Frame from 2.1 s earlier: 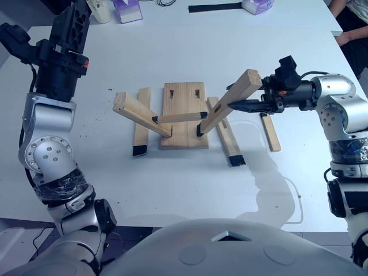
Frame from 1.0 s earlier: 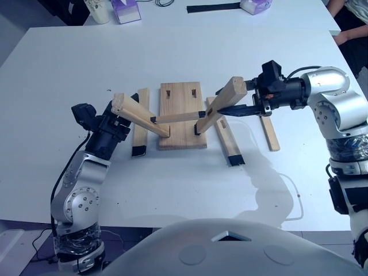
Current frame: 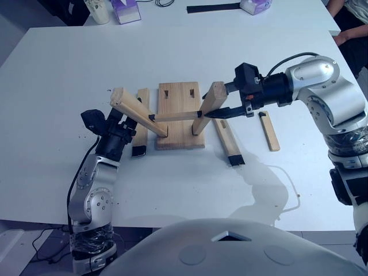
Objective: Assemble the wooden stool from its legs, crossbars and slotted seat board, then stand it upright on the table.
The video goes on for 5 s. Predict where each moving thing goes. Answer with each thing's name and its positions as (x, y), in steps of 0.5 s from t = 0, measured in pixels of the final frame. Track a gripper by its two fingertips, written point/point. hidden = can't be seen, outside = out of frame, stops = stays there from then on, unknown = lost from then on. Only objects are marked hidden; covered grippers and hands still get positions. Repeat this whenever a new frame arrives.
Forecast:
slotted wooden seat board: (180, 115) (181, 114) (181, 112) (182, 112) (182, 112) (182, 112) (183, 111) (183, 111) (183, 118) (182, 124) (182, 129)
wooden leg with taped end: (140, 114) (142, 111) (145, 109) (149, 110) (149, 110) (149, 110) (145, 108) (145, 108) (138, 102) (132, 96) (126, 90)
wooden leg with taped end: (209, 108) (209, 106) (210, 104) (214, 99) (214, 99) (214, 99) (213, 103) (213, 103) (189, 116) (165, 128) (145, 137)
short wooden crossbar: (175, 116) (177, 114) (179, 112) (183, 110) (183, 110) (183, 110) (180, 110) (180, 110) (166, 111) (151, 112) (140, 113)
wooden leg with taped end: (141, 122) (141, 122) (141, 122) (141, 122) (141, 122) (141, 122) (141, 122) (141, 122) (138, 122) (134, 121) (131, 120)
left gripper: (124, 97)/(140, 98) (126, 94)/(143, 95) (128, 92)/(144, 93) (130, 87)/(146, 90) (136, 59)/(156, 64) (141, 32)/(167, 39) (60, 0)/(86, 0) (106, 114)/(117, 113) (125, 111)/(132, 111) (143, 108)/(148, 109) (158, 109)/(160, 111)
right gripper: (204, 116)/(202, 97) (198, 113)/(197, 95) (196, 110)/(197, 90) (205, 98)/(212, 75) (194, 76)/(205, 53) (184, 55)/(198, 32) (221, 0)/(244, 0) (212, 77)/(220, 66) (195, 100)/(201, 92) (178, 123)/(182, 118) (167, 137)/(170, 135)

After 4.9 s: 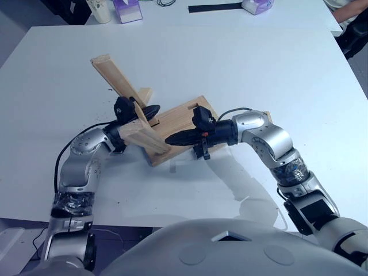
slotted wooden seat board: (182, 129) (182, 128) (182, 126) (182, 125) (184, 124) (186, 122) (188, 121) (191, 122) (194, 122) stops
wooden leg with taped end: (126, 91) (127, 88) (129, 86) (130, 83) (144, 75) (158, 67) (173, 60) (187, 60) (202, 60) (216, 60) (220, 61)
wooden leg with taped end: (145, 138) (145, 135) (144, 131) (143, 128) (140, 115) (137, 103) (137, 91) (145, 82) (153, 74) (163, 66) (166, 62)
short wooden crossbar: (140, 113) (140, 110) (140, 107) (141, 103) (147, 97) (152, 90) (159, 83) (169, 79) (179, 74) (190, 70) (193, 69)
wooden leg with taped end: (230, 135) (230, 135) (230, 135) (230, 135) (231, 138) (232, 141) (233, 144) (235, 147) (237, 149) stops
left gripper: (158, 106)/(160, 107) (158, 124)/(161, 125) (158, 143)/(161, 144) (159, 161)/(162, 162) (159, 150)/(162, 151) (160, 139)/(163, 140) (161, 131)/(164, 132) (166, 134)/(169, 135) (170, 137)/(173, 138) (171, 135)/(174, 137) (160, 126)/(164, 127)
right gripper: (164, 141)/(167, 139) (179, 122)/(181, 120) (193, 104)/(195, 102) (207, 86)/(209, 83) (209, 97)/(211, 95) (211, 109)/(213, 106) (213, 119)/(215, 116) (216, 123)/(218, 120) (219, 127)/(221, 125) (220, 132)/(222, 129) (225, 124)/(228, 121)

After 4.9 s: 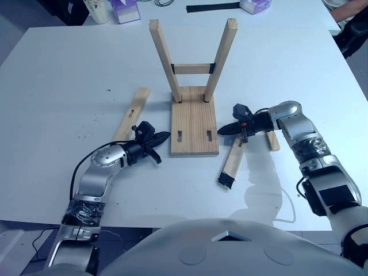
short wooden crossbar: (270, 131) (270, 131) (270, 131) (269, 132) (269, 133) (279, 112) hidden hidden (210, 8) (203, 18) (198, 22)
left gripper: (168, 132)/(171, 133) (129, 100)/(135, 99) (109, 122)/(129, 117) (106, 148)/(133, 143) (107, 134)/(131, 131) (109, 114)/(133, 111) (96, 36)/(129, 35) (113, 0)/(151, 0) (152, 0)/(182, 0) (170, 0)/(193, 0) (172, 0)/(187, 0)
right gripper: (217, 132)/(219, 130) (259, 89)/(262, 86) (277, 112)/(291, 109) (271, 141)/(287, 139) (263, 144)/(279, 141) (275, 123)/(287, 122) (258, 39)/(271, 39) (239, 0)/(250, 0) (227, 18)/(233, 8) (221, 44)/(224, 28) (220, 45)/(221, 30)

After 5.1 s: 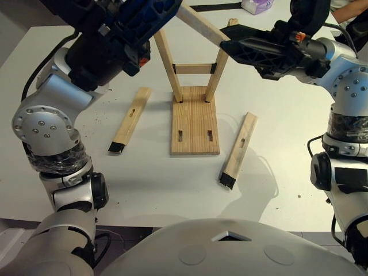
wooden leg with taped end: (131, 120) (131, 120) (134, 121) (137, 122) (141, 122) (149, 122) (153, 122) (153, 128) (153, 133) stops
short wooden crossbar: (197, 22) (149, 63) (138, 82) (126, 101) (122, 110) (131, 104) (138, 99) (142, 107) (145, 114) (148, 114) (149, 112)
left gripper: (173, 0)/(185, 0) (152, 40)/(158, 50) (141, 63)/(147, 72) (130, 87)/(136, 94) (127, 98)/(132, 106) (137, 93)/(142, 101) (145, 88)/(149, 97) (150, 97)/(153, 107) (154, 105)/(156, 114) (157, 104)/(159, 114) (159, 101)/(161, 111)
right gripper: (220, 44)/(220, 30) (229, 74)/(235, 55) (236, 65)/(243, 48) (242, 56)/(251, 41) (244, 52)/(254, 38) (241, 54)/(251, 41) (238, 56)/(248, 43) (236, 59)/(246, 47) (234, 63)/(243, 53) (232, 68)/(241, 57) (232, 68)/(241, 60)

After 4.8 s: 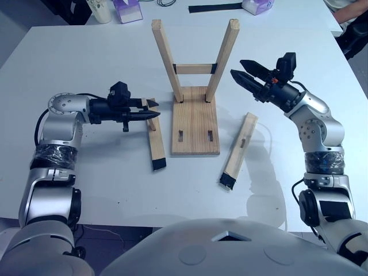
wooden leg with taped end: (154, 134) (156, 131) (154, 137) (154, 137) (154, 137) (154, 137) (154, 137) (154, 137) (157, 135) (156, 133) (147, 107)
short wooden crossbar: (149, 114) (148, 112) (143, 121) (143, 121) (143, 120) (144, 118) (144, 116) (144, 116) (164, 118) (178, 121) hidden
left gripper: (159, 104)/(160, 114) (156, 99)/(160, 110) (143, 102)/(151, 117) (120, 58)/(136, 63) (106, 32)/(127, 29) (119, 77)/(137, 75) (110, 128)/(127, 124) (134, 136)/(150, 132) (149, 139)/(164, 136) (149, 143)/(163, 142) (137, 117)/(154, 116)
right gripper: (231, 70)/(240, 60) (234, 69)/(244, 61) (239, 79)/(249, 71) (240, 79)/(251, 73) (241, 79)/(252, 73) (242, 76)/(253, 71) (246, 89)/(257, 85) (231, 99)/(241, 94) (223, 100)/(232, 94) (223, 100)/(233, 95) (224, 81)/(235, 77)

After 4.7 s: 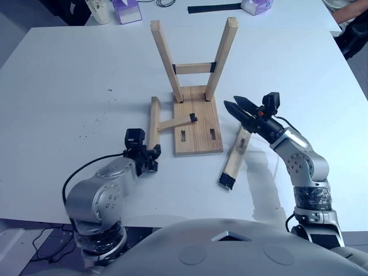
wooden leg with taped end: (154, 133) (142, 90) (131, 46) (120, 3) (158, 14) (197, 25) (229, 36) (233, 43) (237, 50) (242, 54) (236, 52)
left gripper: (145, 146)/(159, 145) (132, 97)/(151, 97) (119, 49)/(143, 48) (106, 0)/(135, 0) (150, 0)/(174, 0) (193, 0)/(213, 0) (230, 0)/(248, 0) (244, 0)/(264, 0) (248, 24)/(265, 13) (237, 63)/(254, 57) (198, 67)/(210, 64)
right gripper: (224, 101)/(233, 96) (225, 67)/(236, 64) (226, 34)/(239, 32) (227, 0)/(241, 0) outside outside outside outside outside outside outside

